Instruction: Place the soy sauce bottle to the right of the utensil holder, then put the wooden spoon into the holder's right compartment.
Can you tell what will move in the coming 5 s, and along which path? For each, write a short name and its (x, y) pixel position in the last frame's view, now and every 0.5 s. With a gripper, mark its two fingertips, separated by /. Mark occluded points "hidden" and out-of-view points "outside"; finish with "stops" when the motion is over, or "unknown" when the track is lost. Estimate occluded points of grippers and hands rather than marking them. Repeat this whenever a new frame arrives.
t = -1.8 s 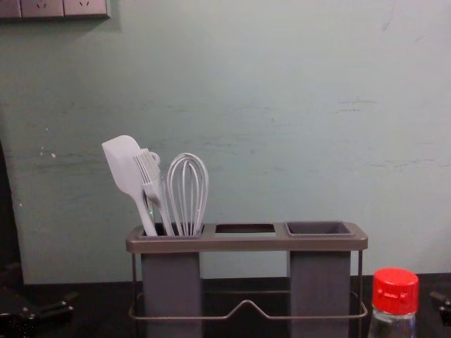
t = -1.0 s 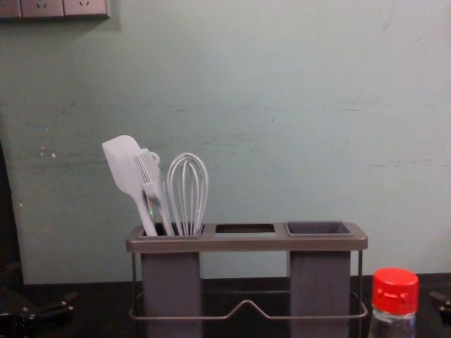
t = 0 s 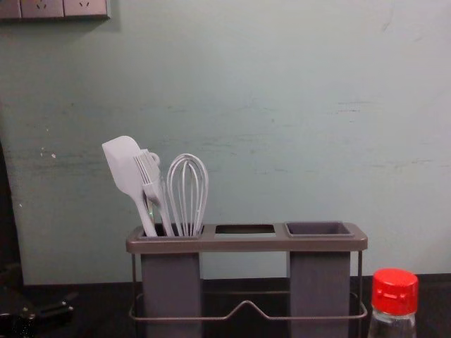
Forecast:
soy sauce bottle with red cap: (393, 327) (393, 327) (393, 327) (393, 327) (393, 327) (393, 327) (393, 327) (397, 318) hidden hidden (443, 294)
robot's right gripper: outside outside outside (401, 335)/(412, 283) (366, 318)/(385, 272) (361, 316)/(381, 271) (364, 305)/(376, 277) (372, 287)/(379, 270) (446, 208)/outside outside (438, 216)/(448, 207)

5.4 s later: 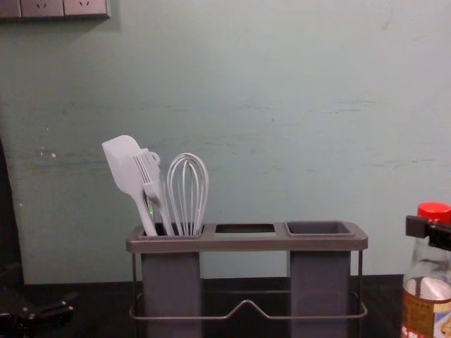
soy sauce bottle with red cap: (430, 285) (414, 287) (412, 289) stops
robot's right gripper: (410, 225)/(421, 216) (394, 231)/(406, 222) (390, 233)/(402, 224) (385, 234)/(405, 220) (382, 239)/(412, 217) (385, 181)/(415, 154) (355, 158)/(377, 124) outside/(285, 290) outside outside outside

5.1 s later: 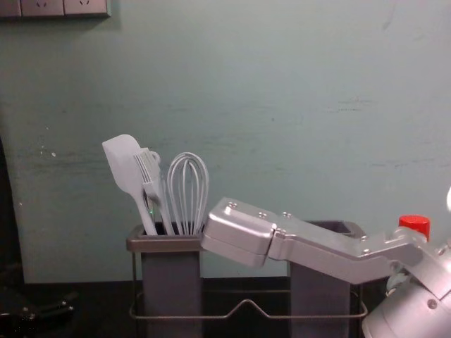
wooden spoon: hidden hidden hidden hidden hidden hidden (304, 250) (315, 153) (298, 120) (284, 130) (278, 150)
robot's right gripper: outside outside outside outside outside outside (247, 223)/(274, 180) (253, 104)/(291, 73) (246, 73)/(285, 48) (234, 90)/(270, 66) (225, 117)/(259, 92)

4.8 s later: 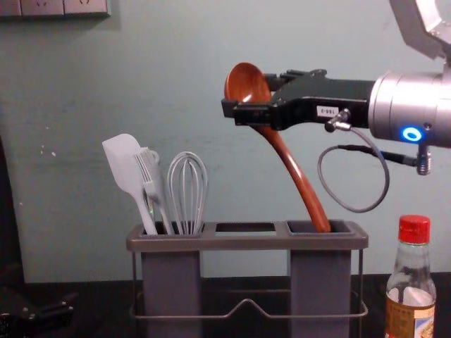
wooden spoon: (277, 143) (280, 159) (283, 176) (311, 192) (314, 207) (317, 218) (315, 225) (301, 230) stops
robot's right gripper: (227, 107)/(262, 83) (227, 133)/(261, 107) (244, 147)/(278, 118) (278, 163)/(311, 133) (286, 180)/(319, 150) (293, 192)/(328, 164) (293, 196)/(327, 169) (291, 198)/(331, 166) (290, 194)/(331, 161) (328, 148)/(378, 116) (425, 189)/outside

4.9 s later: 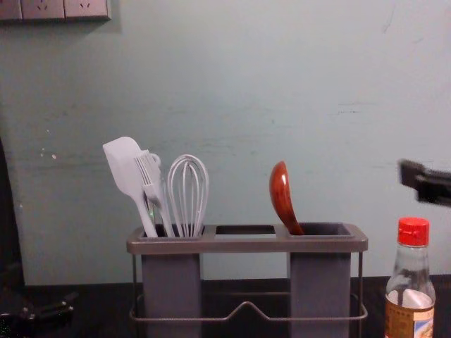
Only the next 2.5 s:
robot's right gripper: (401, 171)/outside outside outside stops

